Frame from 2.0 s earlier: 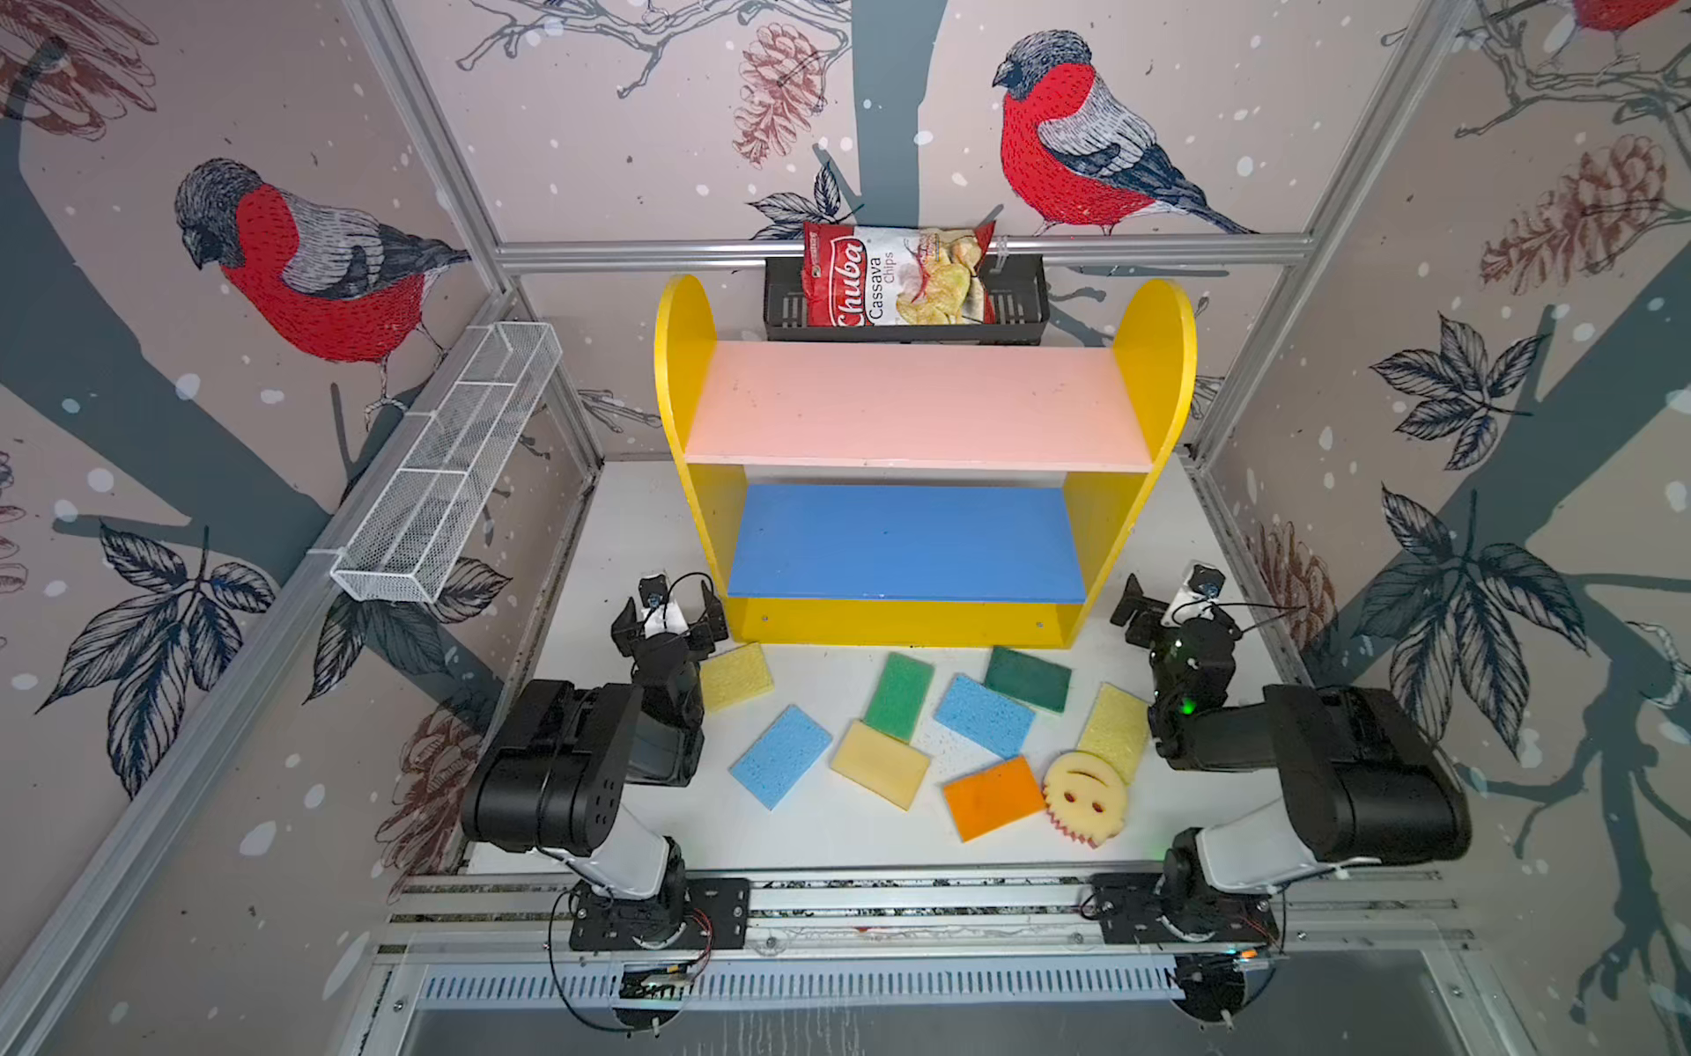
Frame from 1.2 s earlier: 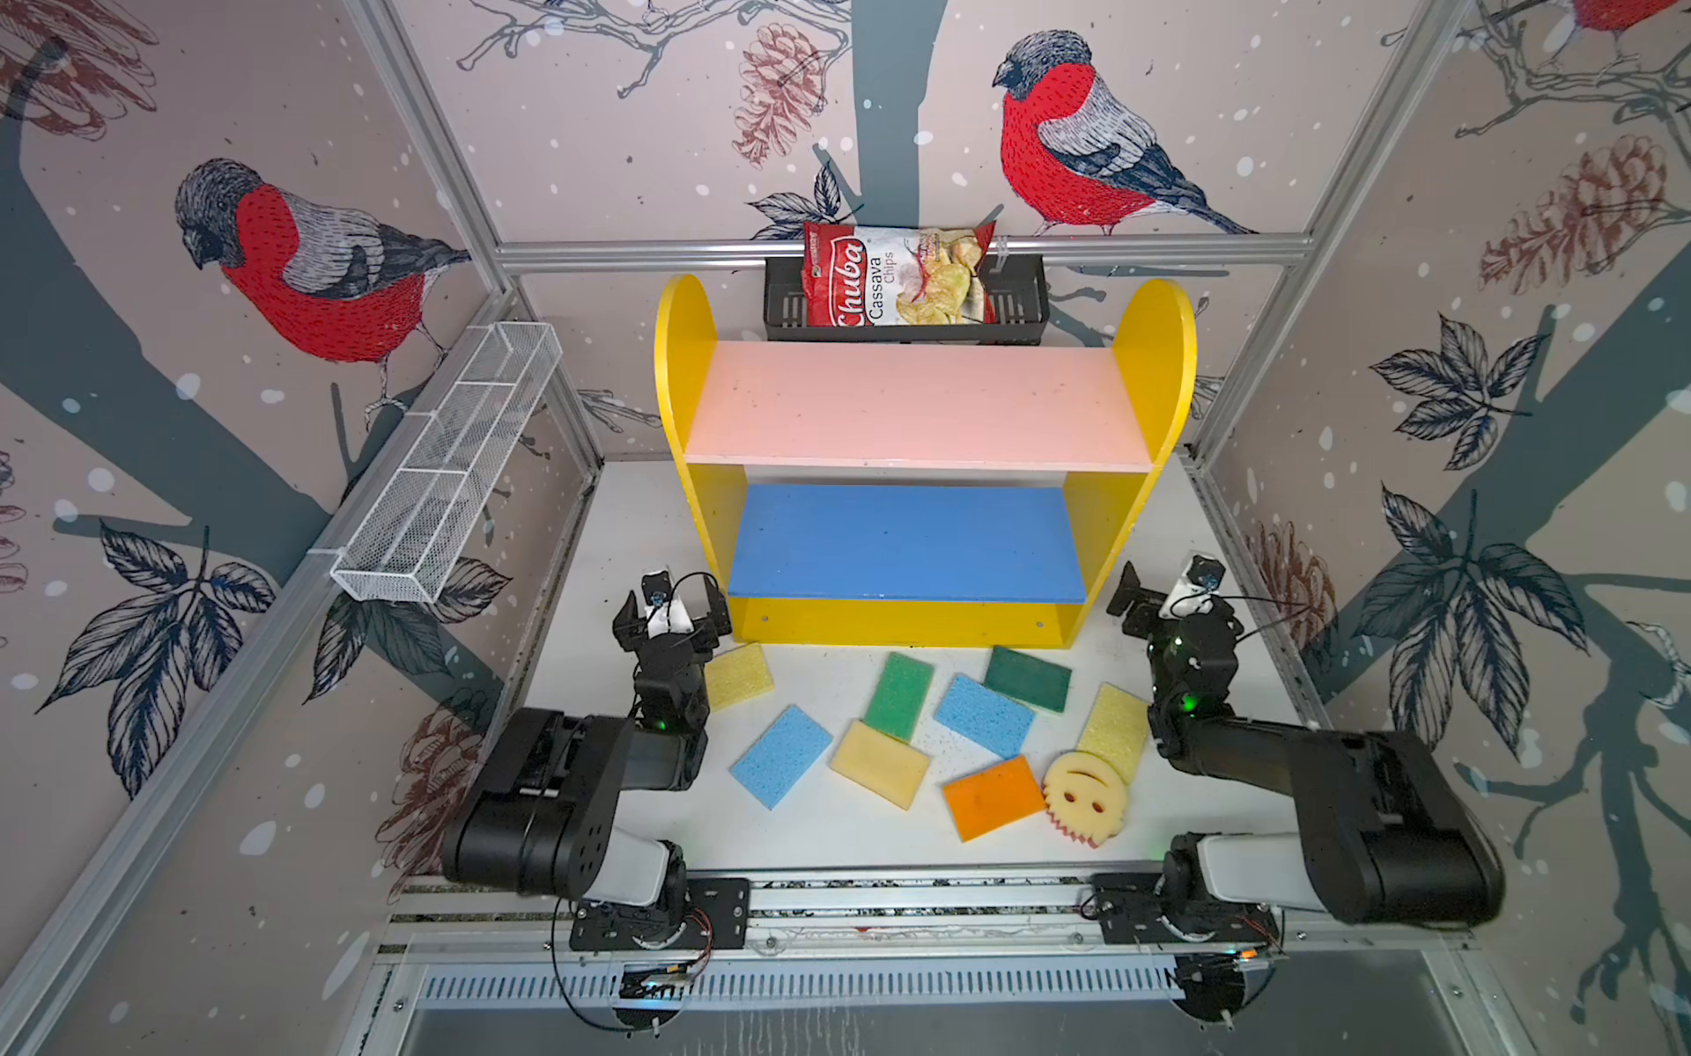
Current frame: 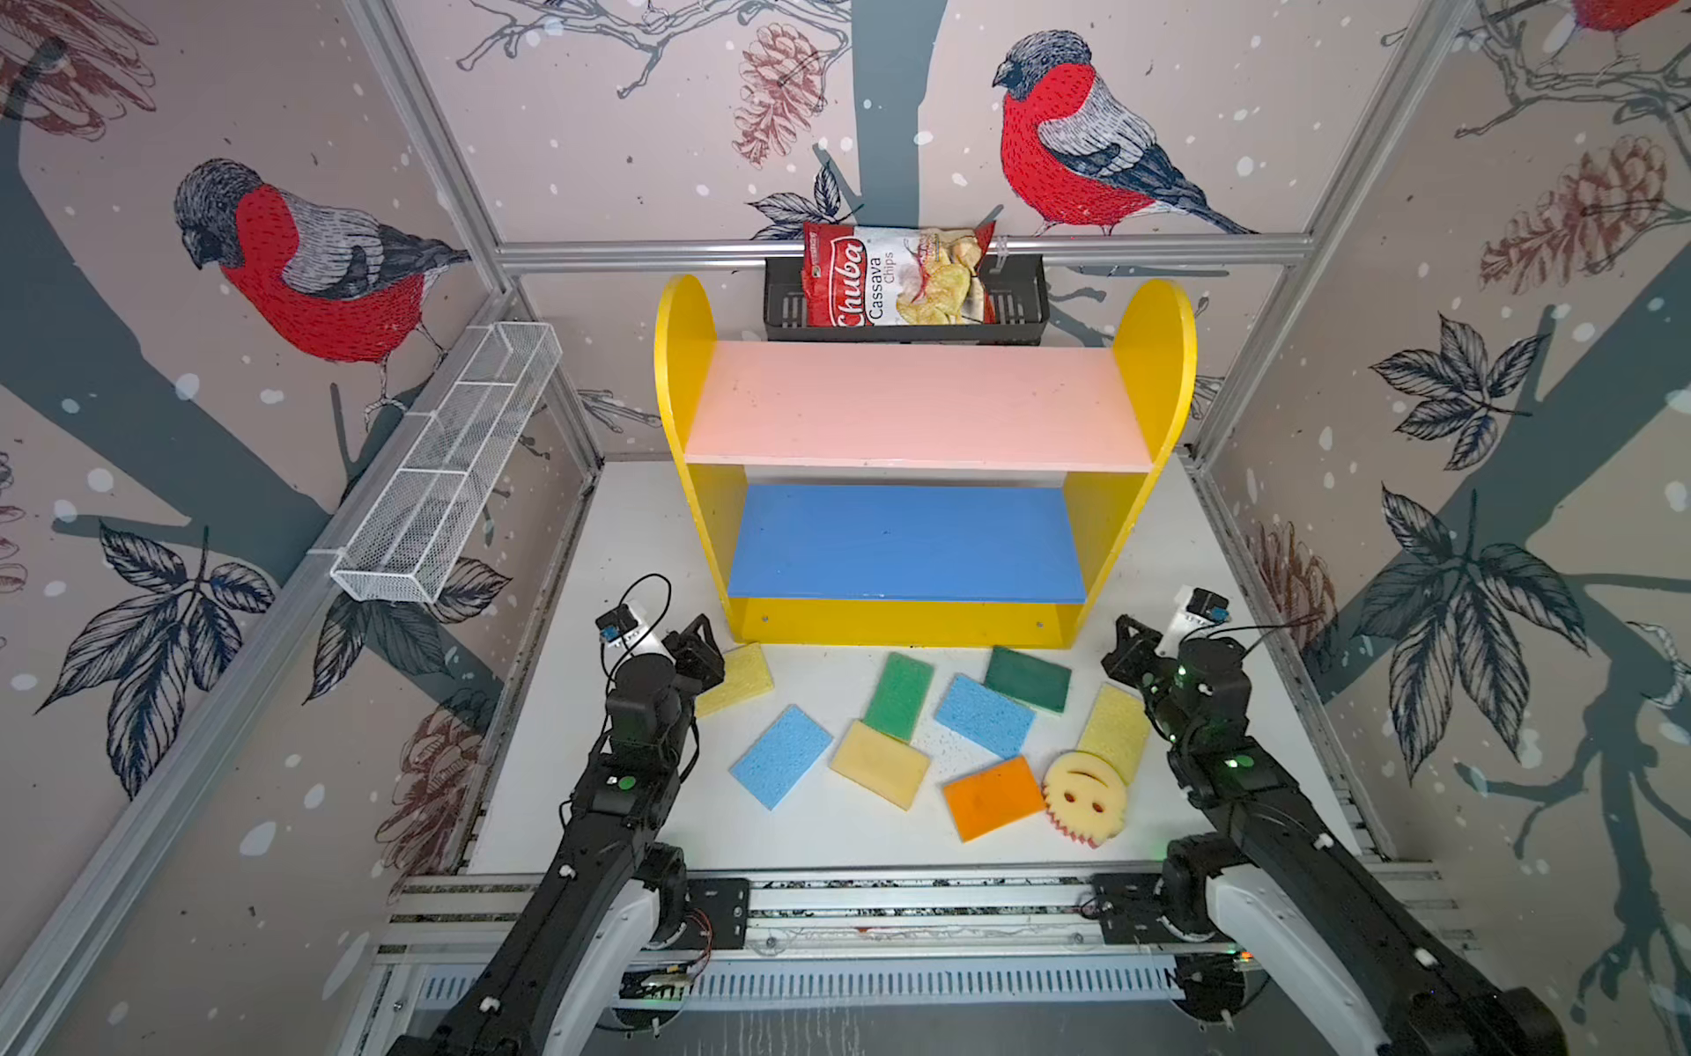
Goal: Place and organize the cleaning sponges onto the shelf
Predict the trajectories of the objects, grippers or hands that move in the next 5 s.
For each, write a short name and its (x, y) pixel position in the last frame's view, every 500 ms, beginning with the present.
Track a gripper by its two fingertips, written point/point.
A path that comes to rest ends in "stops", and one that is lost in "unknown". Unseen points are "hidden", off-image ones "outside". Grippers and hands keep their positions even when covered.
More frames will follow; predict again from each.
yellow shelf with pink and blue boards: (917, 470) (917, 470) (914, 465) (909, 457) (912, 430) stops
bright green sponge: (898, 694) (898, 694) (898, 694) (898, 694) (898, 694) (898, 694) (898, 694) (898, 694) (890, 692) (867, 671) (862, 664)
robot's left gripper: (678, 633)/(705, 618) (699, 619)/(719, 609) (712, 602)/(729, 594) (723, 584)/(737, 577) (735, 562)/(748, 556) (746, 561)/(763, 554) (738, 599)/(760, 592) (734, 670)/(757, 660) (739, 701)/(763, 688) (764, 681)/(788, 671) (818, 667)/(843, 660)
robot's right gripper: (1119, 619)/(1121, 620) (1093, 616)/(1102, 620) (1085, 583)/(1093, 588) (1077, 565)/(1085, 570) (1074, 540)/(1081, 545) (1083, 517)/(1091, 523) (1038, 582)/(1058, 587) (925, 674)/(960, 675) (892, 690)/(920, 692) (876, 655)/(877, 655) (874, 637)/(876, 637)

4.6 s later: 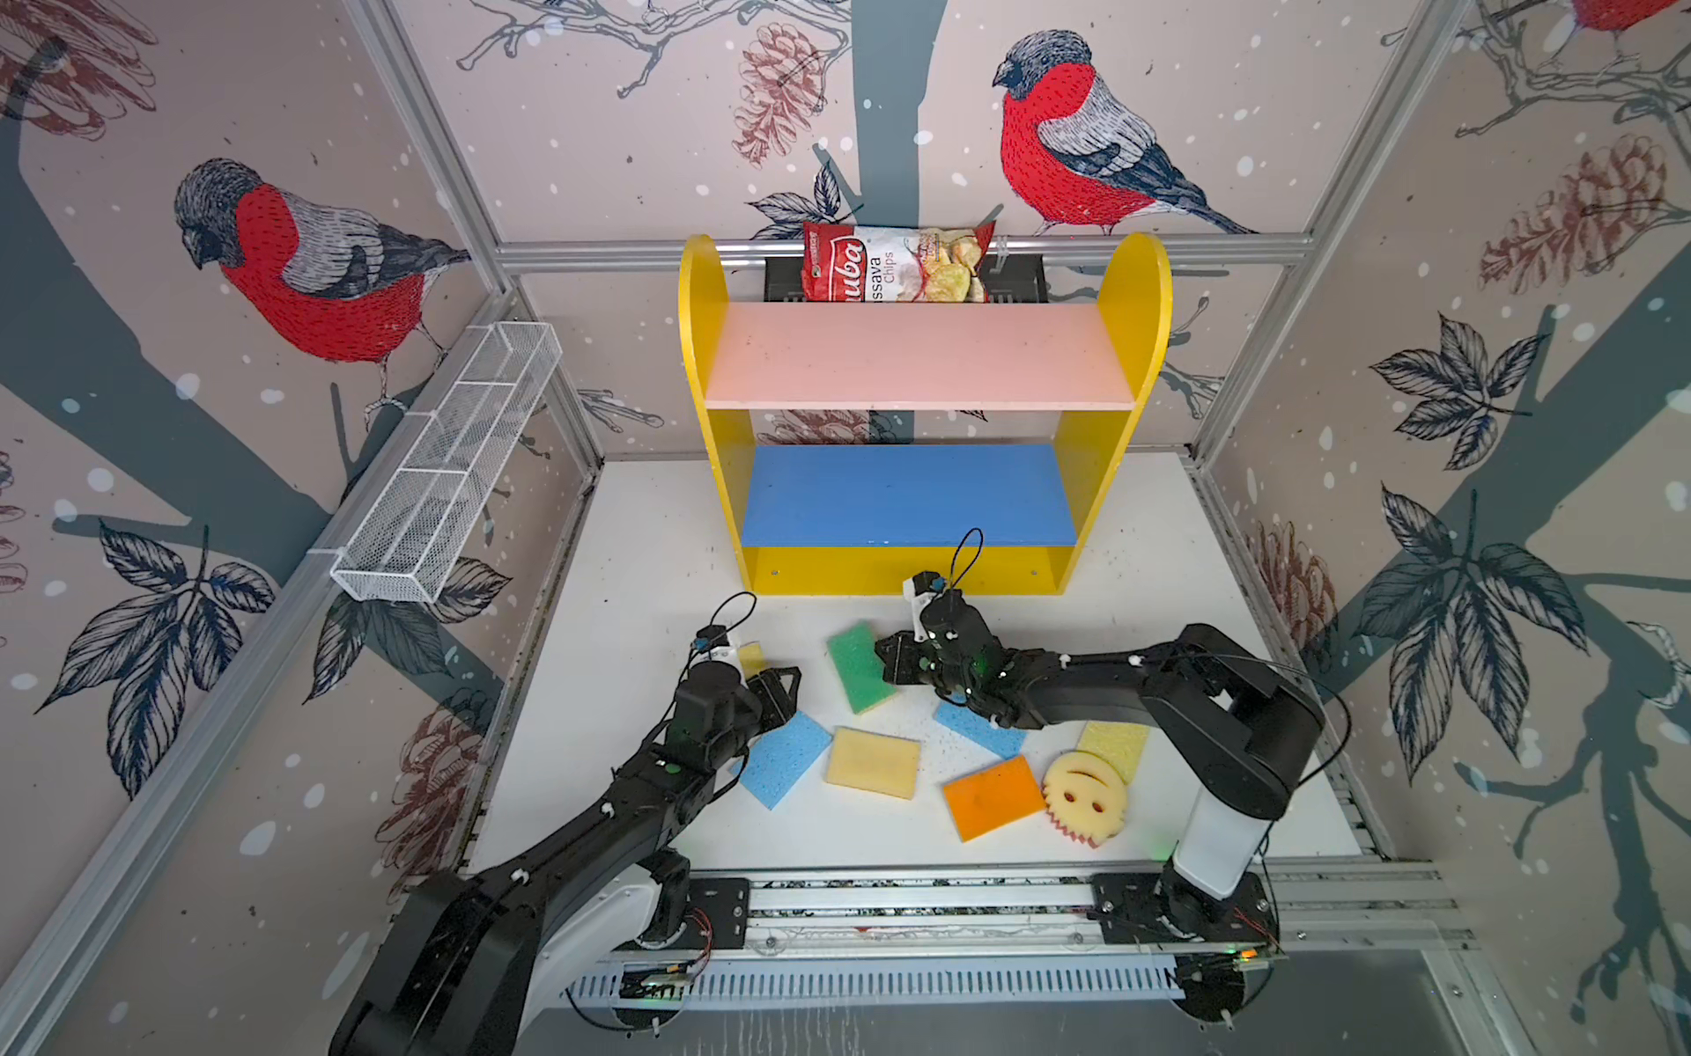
bright green sponge: (861, 665) (863, 664) (864, 663) (860, 657) (849, 638) (833, 611) (817, 584) stops
robot's left gripper: (775, 683)/(799, 672) (822, 668)/(847, 660) (832, 673)/(854, 666) (847, 682)/(863, 677) (827, 664)/(853, 655) (745, 661)/(775, 646) (711, 689)/(742, 671) (732, 692)/(764, 675) (746, 682)/(757, 677) (788, 642)/(790, 641) (825, 616)/(826, 616)
robot's right gripper: (876, 647)/(877, 648) (874, 637)/(875, 637) (878, 662)/(907, 663) (881, 677)/(882, 677) (871, 646)/(872, 646) (845, 616)/(846, 616) (825, 596)/(827, 596) (813, 589)/(841, 590) (850, 610)/(851, 610) (917, 628)/(918, 628) (971, 632)/(972, 632)

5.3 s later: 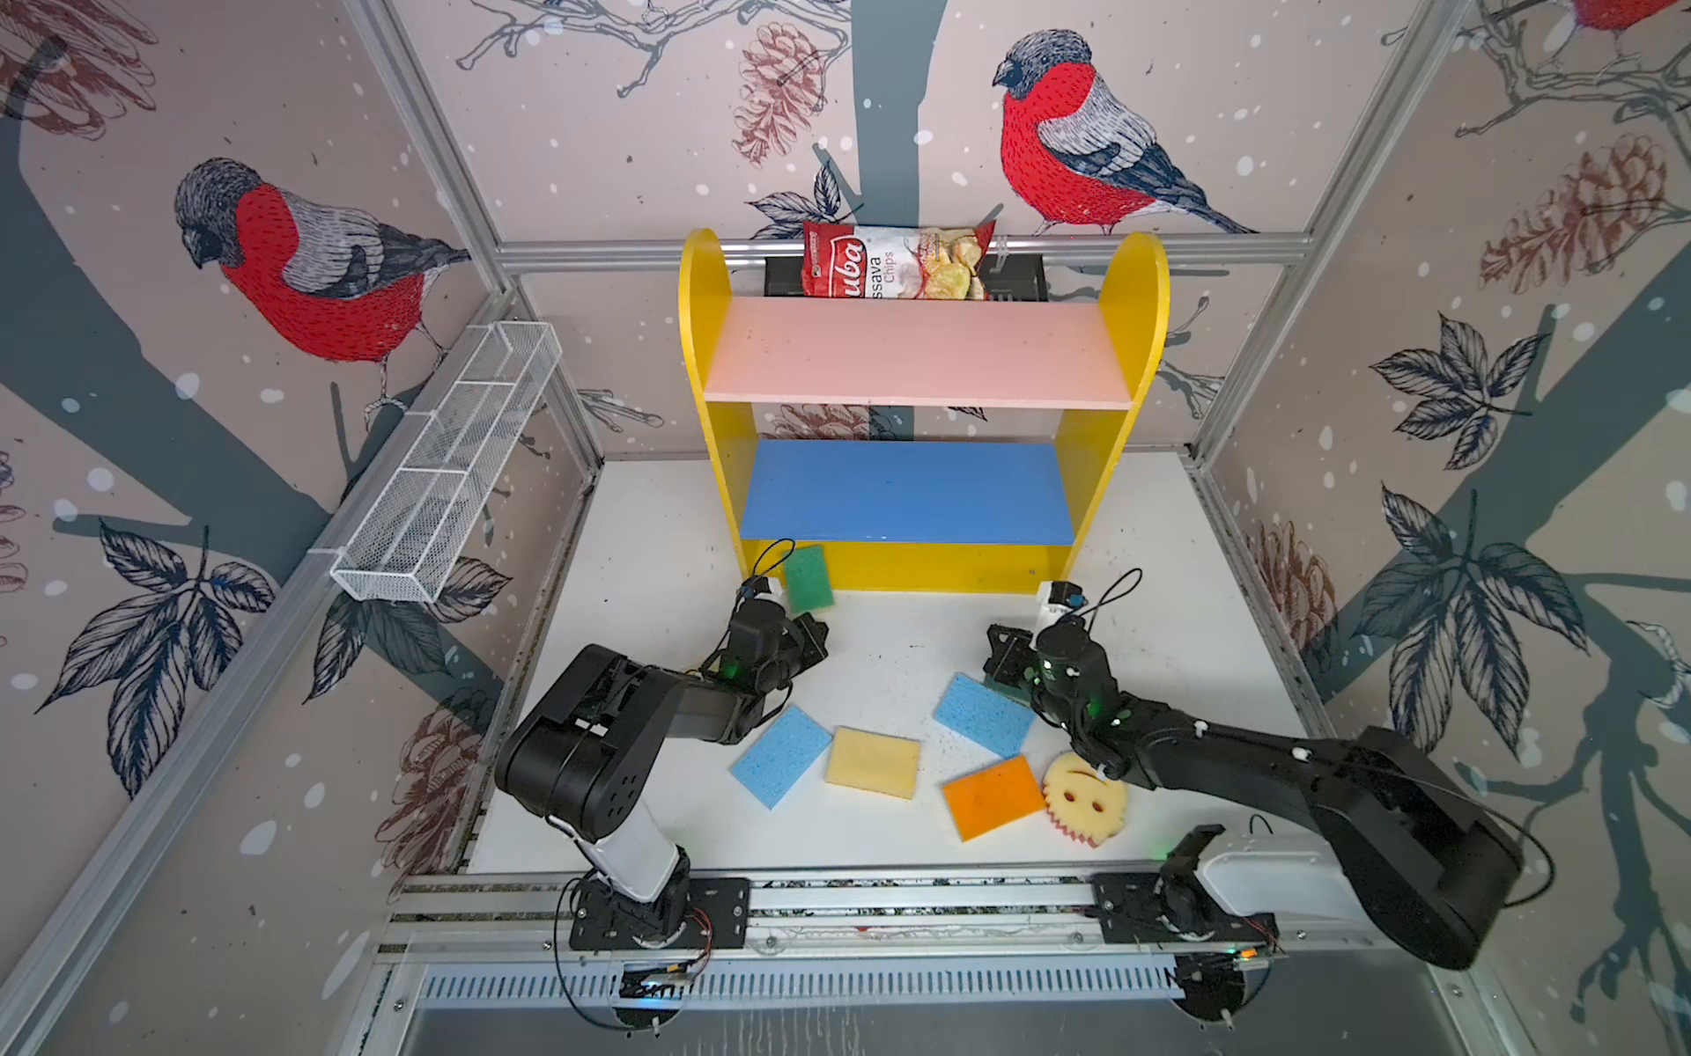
robot's left gripper: (825, 628)/(827, 627) (807, 615)/(808, 614) (805, 594)/(806, 593) (798, 606)/(799, 605) (800, 633)/(801, 632) (812, 604)/(813, 603) (819, 584)/(820, 583) (815, 582)/(816, 581) (806, 591)/(806, 590) (759, 598)/(760, 597) (772, 608)/(773, 607)

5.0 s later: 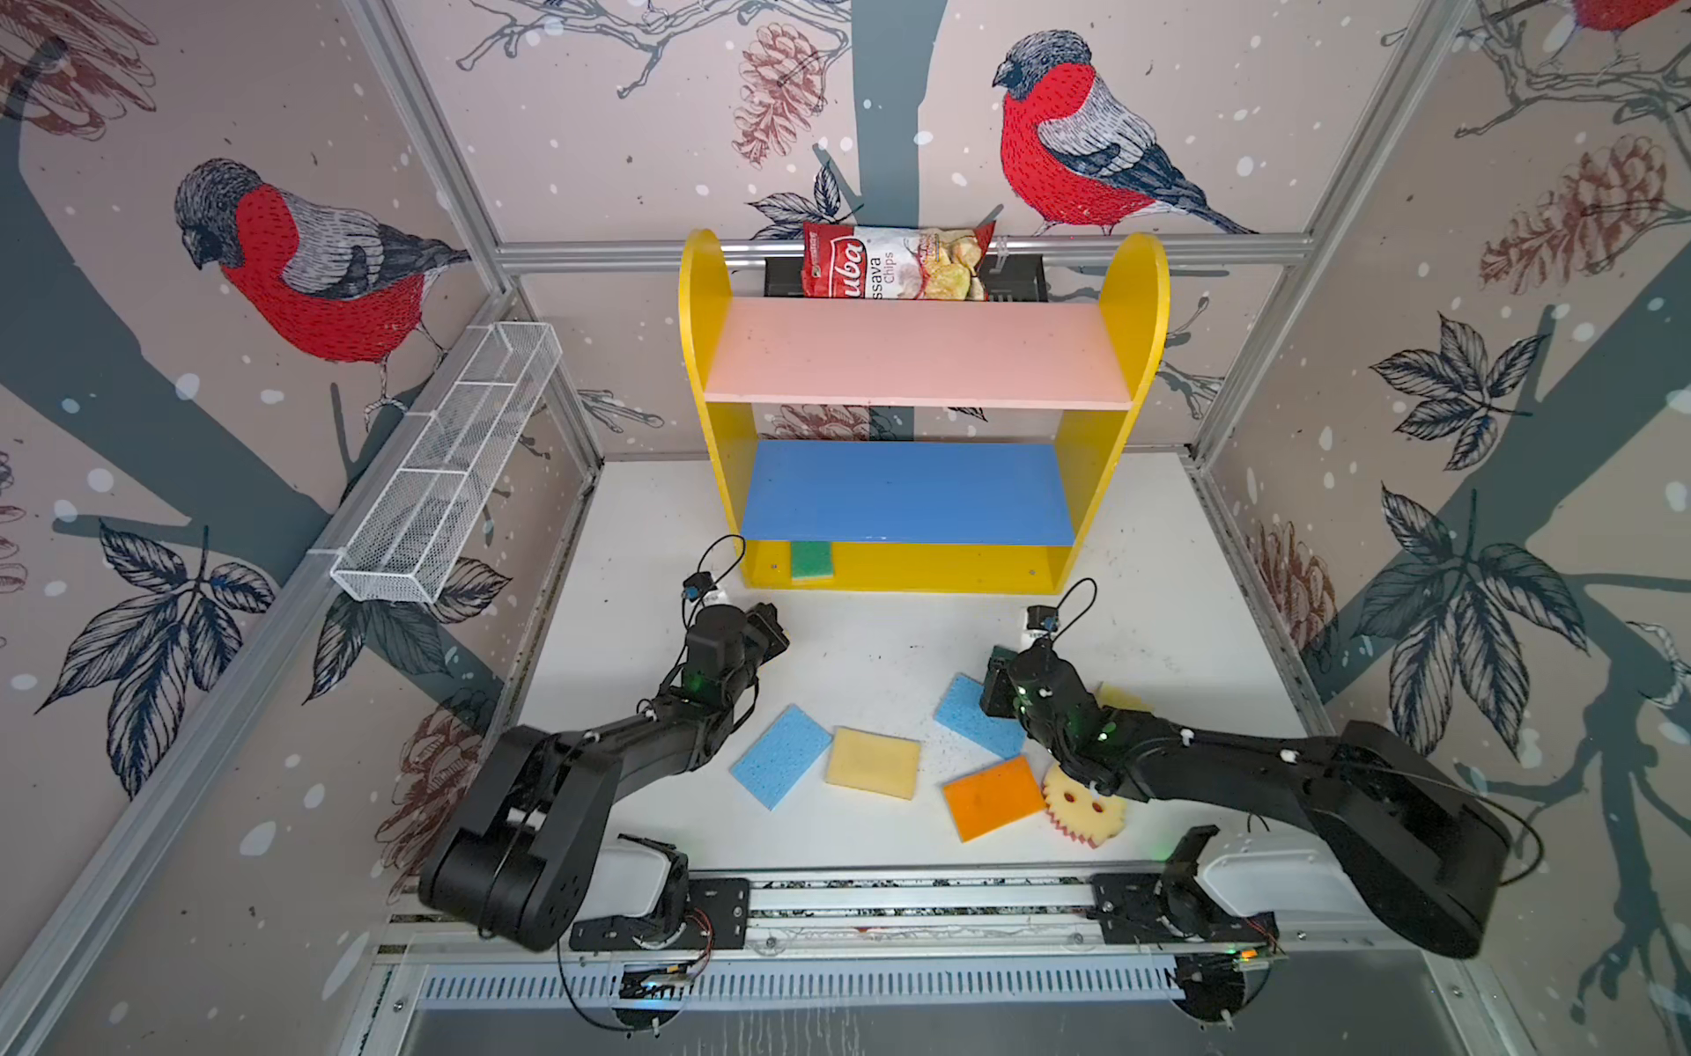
light blue sponge: (983, 713) (983, 713) (983, 713) (983, 713) (983, 713) (983, 713) (983, 713) (934, 700) (890, 684) (879, 682) (875, 679)
robot's left gripper: (772, 608)/(773, 607) (808, 593)/(809, 592) (801, 595)/(803, 594) (793, 584)/(794, 583) (792, 576)/(793, 574) (795, 586)/(796, 585) (781, 590)/(783, 589) (765, 644)/(768, 642) (768, 657)/(777, 653) (834, 657)/(837, 656) (849, 672)/(851, 672)
robot's right gripper: (989, 662)/(992, 662) (979, 656)/(982, 656) (977, 656)/(979, 656) (979, 662)/(981, 662) (977, 663)/(979, 664) (974, 655)/(977, 655) (987, 684)/(1013, 681) (924, 710)/(936, 705) (845, 665)/(857, 661) (914, 663)/(937, 659) (893, 690)/(908, 684)

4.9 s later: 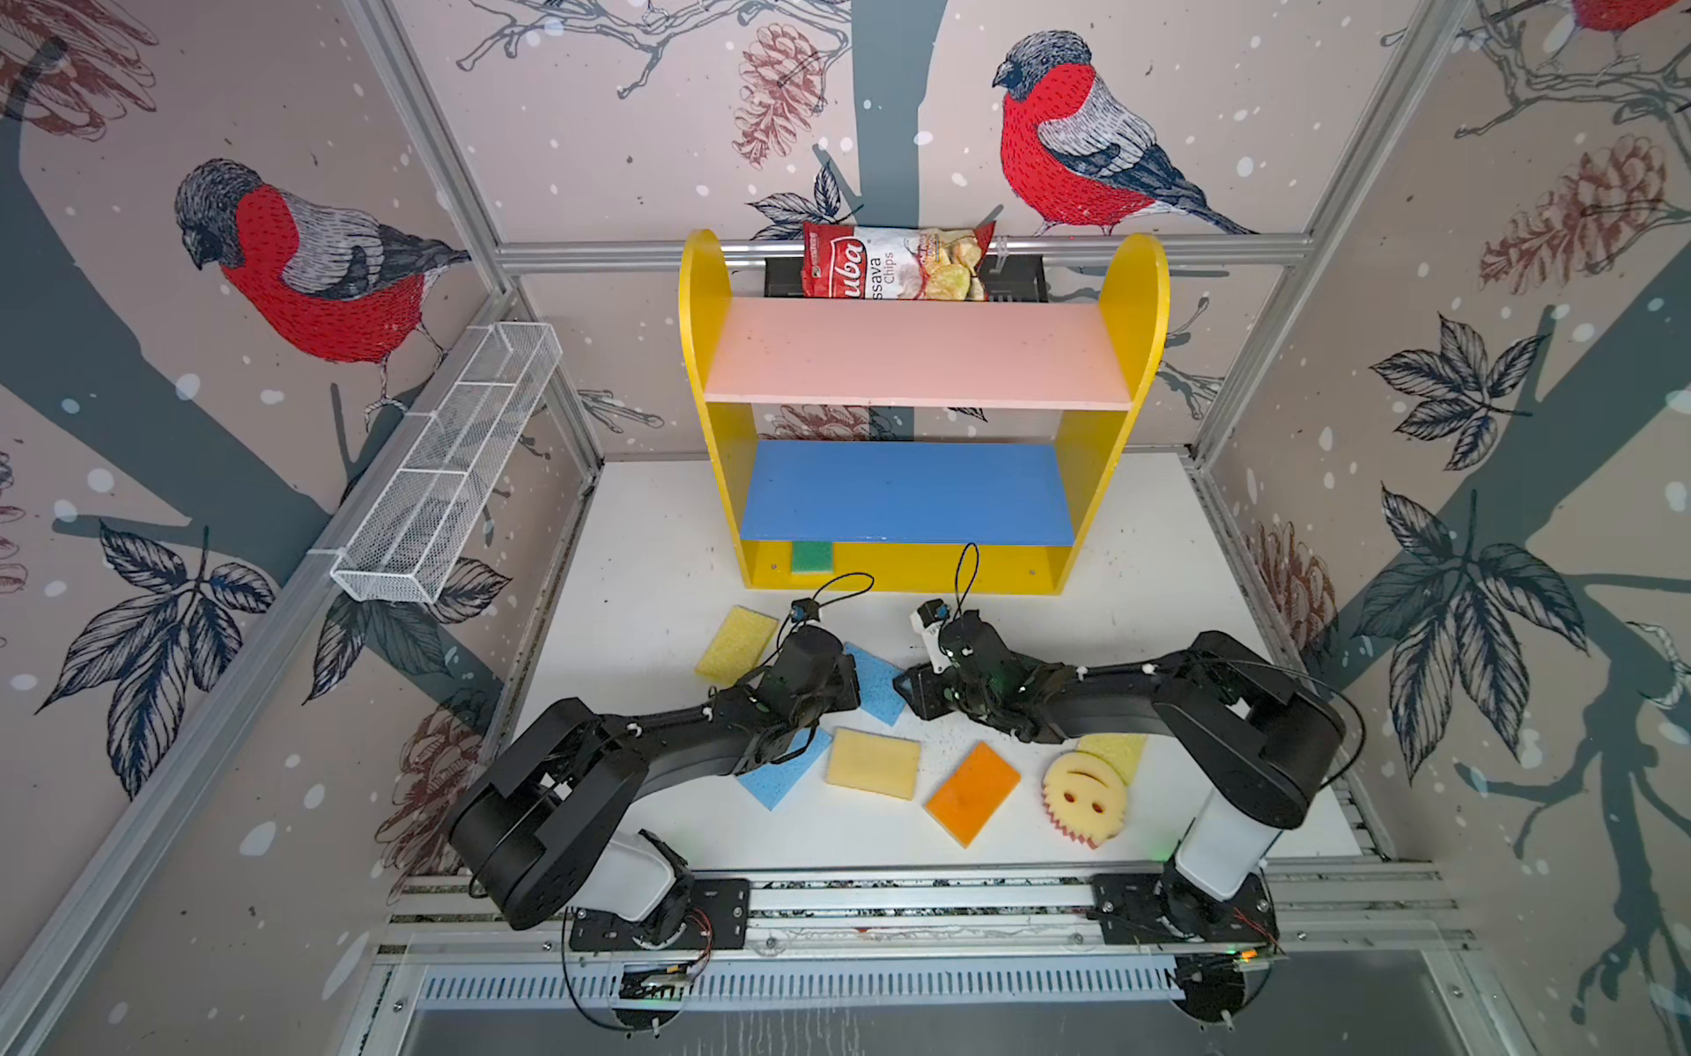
light blue sponge: (875, 684) (876, 661) (885, 626) (894, 582) (890, 563) (890, 559) stops
robot's left gripper: (848, 669)/(850, 669) (864, 639)/(866, 639) (776, 634)/(804, 625) (732, 656)/(759, 643) (710, 677)/(734, 663) stops
robot's right gripper: (894, 686)/(913, 680) (898, 691)/(899, 691) (910, 632)/(911, 632) (917, 600)/(918, 601) (901, 582)/(902, 583) (907, 584)/(908, 584) (901, 570)/(913, 580) (907, 578)/(923, 591) (911, 603)/(911, 604) (895, 592)/(896, 593) (888, 585)/(889, 585)

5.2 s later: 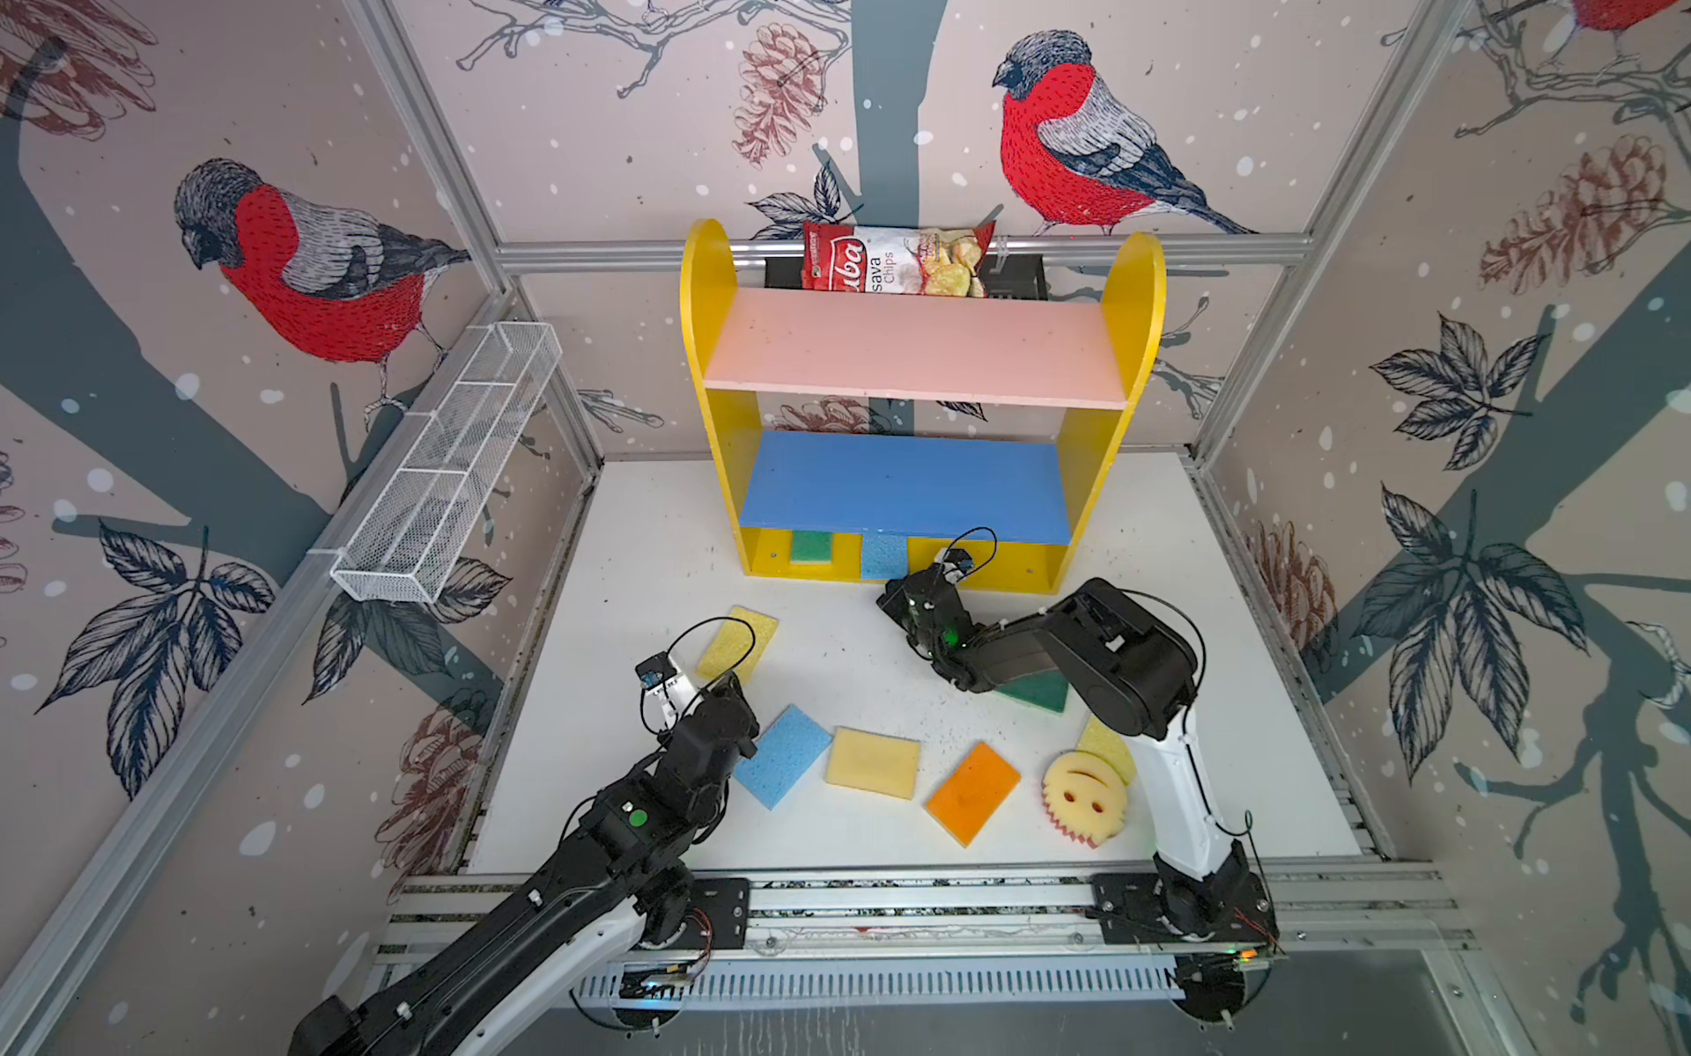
robot's right gripper: (889, 584)/(890, 585) (890, 580)/(891, 580) (895, 571)/(896, 572) (876, 570)/(877, 571) (874, 575)/(875, 576) (859, 600)/(860, 600) (810, 583)/(811, 583) (792, 570)/(792, 570) stops

